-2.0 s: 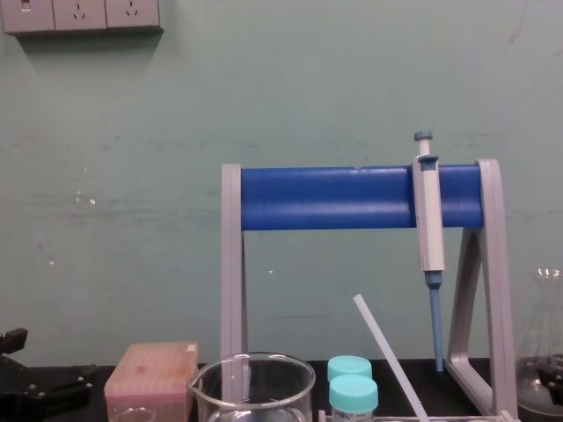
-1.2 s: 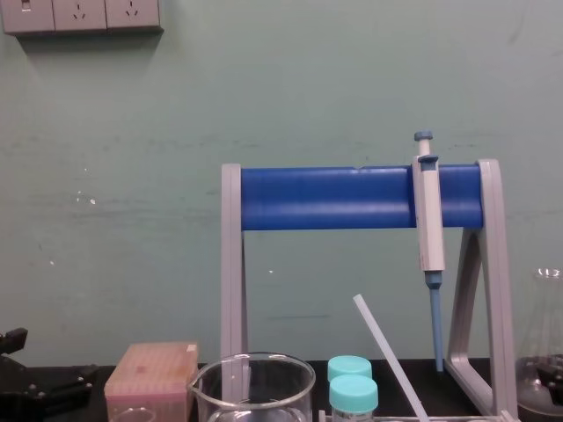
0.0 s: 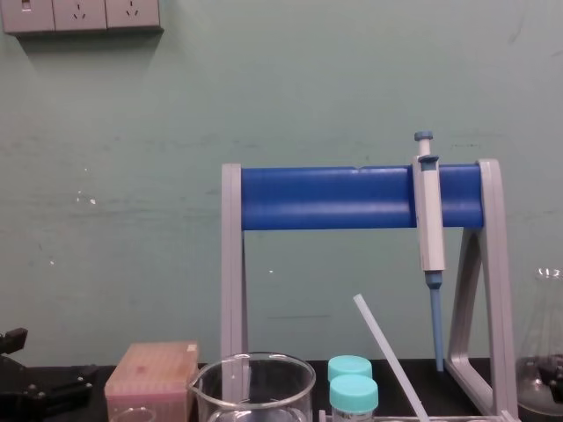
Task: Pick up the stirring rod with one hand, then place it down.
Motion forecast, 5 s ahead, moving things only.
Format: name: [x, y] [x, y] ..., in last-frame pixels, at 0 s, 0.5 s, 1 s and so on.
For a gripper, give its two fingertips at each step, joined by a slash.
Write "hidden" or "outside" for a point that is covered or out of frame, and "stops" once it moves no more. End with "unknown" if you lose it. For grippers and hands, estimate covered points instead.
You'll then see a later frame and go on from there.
white stirring rod: [414, 401] [414, 401] [414, 401] [414, 401] [414, 401] [414, 401] [414, 401] [414, 401] [416, 373] [429, 304] [458, 201]
right black gripper: [539, 374]/[560, 360] [461, 249]/[517, 247] [326, 271]/[377, 265] [327, 299]/[380, 289] [328, 328]/[382, 314] [331, 350]/[381, 334] [343, 347]/[371, 337] [353, 344]/[365, 340] [362, 306]/[370, 303] [383, 226]/[391, 223] [420, 117]/[427, 116]

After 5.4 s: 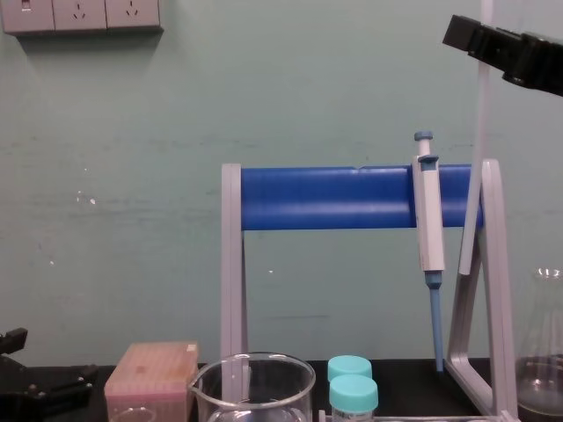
white stirring rod: [481, 120] [485, 124] [489, 129] [490, 133] [489, 137] [488, 140] [484, 154] [465, 250] [446, 320] [436, 350] [431, 370]
right black gripper: [449, 31]/[457, 30] [452, 35]/[460, 34] [455, 40]/[463, 39] [457, 44]/[465, 43] [455, 48]/[463, 47] [454, 50]/[462, 49] [451, 59]/[459, 57] [426, 162]/[434, 159] [404, 238]/[412, 232] [392, 271]/[402, 264] [385, 295]/[398, 286]

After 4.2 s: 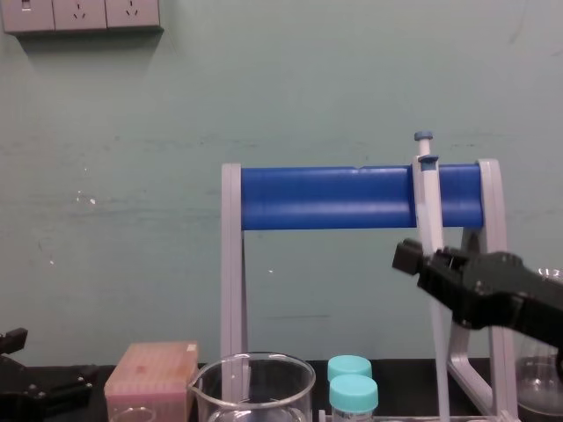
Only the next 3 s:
white stirring rod: [439, 338] [434, 358] [429, 377] [422, 395] [412, 402] stops
right black gripper: [396, 257]/[405, 251] [389, 281]/[400, 273] [382, 305]/[396, 295] [374, 325]/[394, 311] [370, 324]/[407, 301] [436, 331]/[479, 311] [525, 351]/[561, 338]

